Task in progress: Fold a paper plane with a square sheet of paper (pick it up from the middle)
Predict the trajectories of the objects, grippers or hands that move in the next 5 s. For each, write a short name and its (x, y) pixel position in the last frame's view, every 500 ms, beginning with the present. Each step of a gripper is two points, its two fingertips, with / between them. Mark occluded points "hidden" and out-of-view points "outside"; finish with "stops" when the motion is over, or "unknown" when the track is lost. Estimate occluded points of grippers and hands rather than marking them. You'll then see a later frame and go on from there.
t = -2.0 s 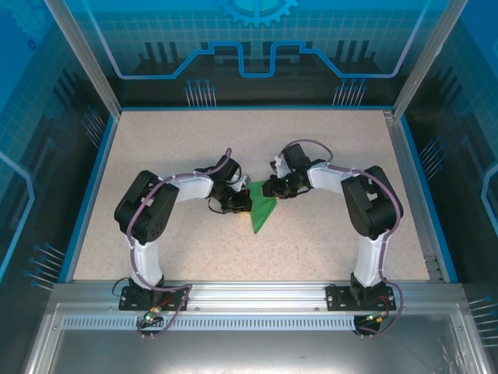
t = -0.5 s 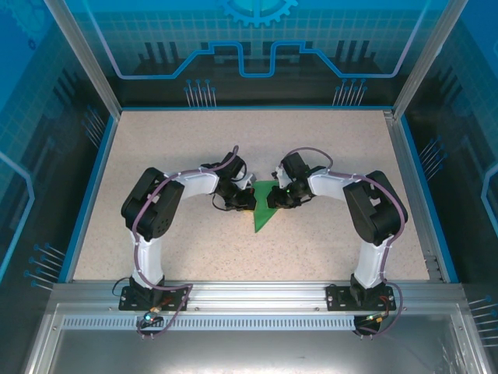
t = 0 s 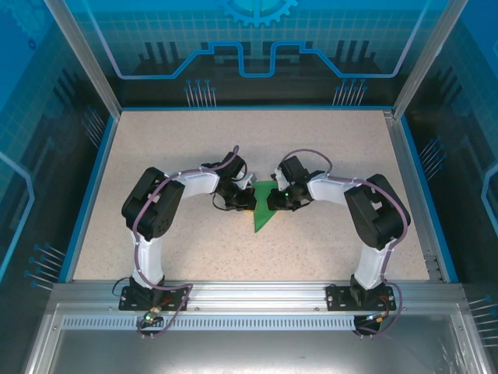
robot's left gripper: (254, 211)/(254, 211) (254, 211)/(254, 211) (247, 207)/(256, 207) (247, 221)/(259, 221) (251, 226)/(259, 226) (252, 226)/(256, 226) (252, 226)/(255, 226) (255, 212)/(258, 212) (262, 217)/(263, 217) (263, 222)/(264, 222) (263, 223)/(264, 223)

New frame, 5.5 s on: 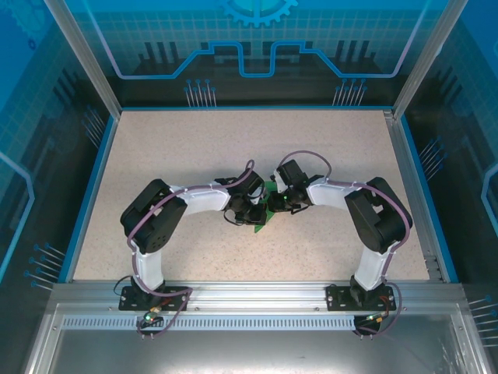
robot's left gripper: (262, 224)/(263, 224) (262, 224)/(263, 224) (262, 225)/(263, 225) (263, 225)/(264, 225) (263, 225)/(264, 225) (263, 225)/(263, 225) (262, 226)/(262, 226) (257, 230)/(257, 230) (252, 233)/(253, 233) (262, 220)/(263, 220) (264, 219)/(265, 219)

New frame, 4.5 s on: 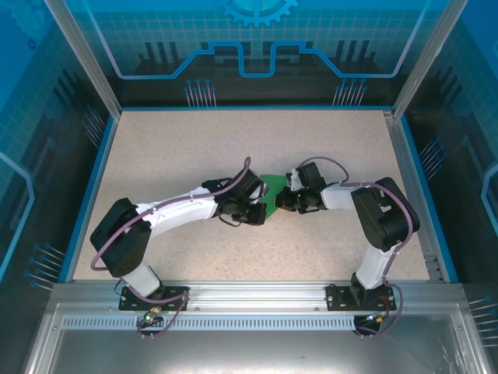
robot's left gripper: (261, 220)/(262, 221) (264, 219)/(265, 219) (263, 221)/(263, 221) (258, 223)/(259, 223) (250, 231)/(250, 231) (265, 212)/(265, 212) (264, 217)/(264, 217) (264, 218)/(264, 218) (264, 219)/(264, 219) (267, 217)/(267, 217) (267, 209)/(268, 209)
robot's right gripper: (276, 204)/(276, 204) (276, 204)/(276, 204) (276, 204)/(276, 204) (275, 205)/(275, 205) (274, 205)/(274, 205) (274, 205)/(274, 205) (274, 205)/(274, 205) (279, 200)/(279, 200) (289, 192)/(289, 192) (286, 200)/(290, 202) (280, 204)/(285, 207)

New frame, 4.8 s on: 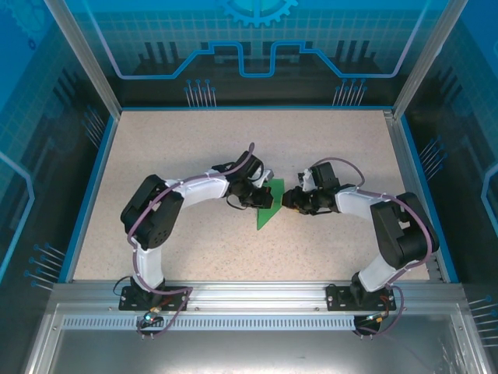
robot's left gripper: (270, 207)/(270, 207) (262, 211)/(262, 211) (260, 211)/(260, 211) (260, 211)/(260, 211) (260, 211)/(260, 211) (260, 211)/(261, 211) (261, 209)/(261, 209) (257, 214)/(257, 214) stops
robot's right gripper: (281, 203)/(287, 206) (278, 207)/(283, 210) (275, 203)/(281, 206) (276, 203)/(283, 206) (272, 200)/(277, 203) (272, 204)/(273, 205) (276, 206)/(276, 206) (276, 206)/(276, 206) (273, 204)/(274, 204) (272, 202)/(275, 203) (270, 201)/(272, 201)

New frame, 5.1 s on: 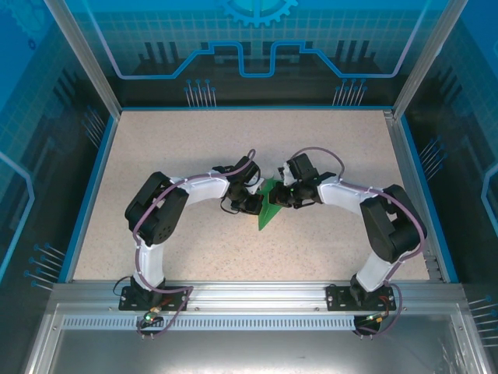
robot's right gripper: (270, 201)/(271, 201) (267, 201)/(268, 202) (263, 201)/(264, 202) (261, 202)/(262, 202) (260, 203)/(261, 203) (259, 203)/(260, 203) (258, 202)/(259, 203) (257, 202)/(258, 202) stops

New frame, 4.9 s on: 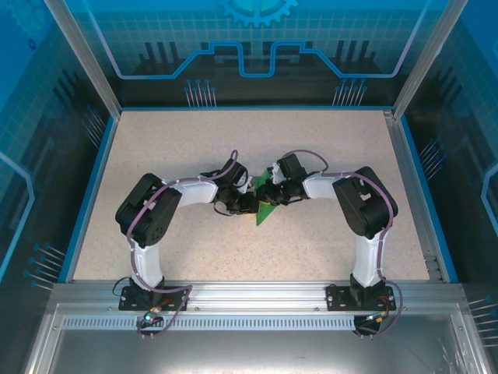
robot's left gripper: (254, 212)/(258, 212) (254, 212)/(257, 212) (254, 212)/(257, 212) (254, 212)/(256, 212) (254, 212)/(257, 211) (252, 201)/(258, 200) stops
robot's right gripper: (255, 199)/(258, 201) (256, 194)/(261, 196) (261, 194)/(265, 196) (260, 195)/(263, 196) (259, 196)/(262, 197) (259, 196)/(262, 196) (260, 194)/(263, 194) (260, 193)/(263, 194) (259, 193)/(262, 194) (261, 189)/(264, 190) (260, 184)/(262, 185)

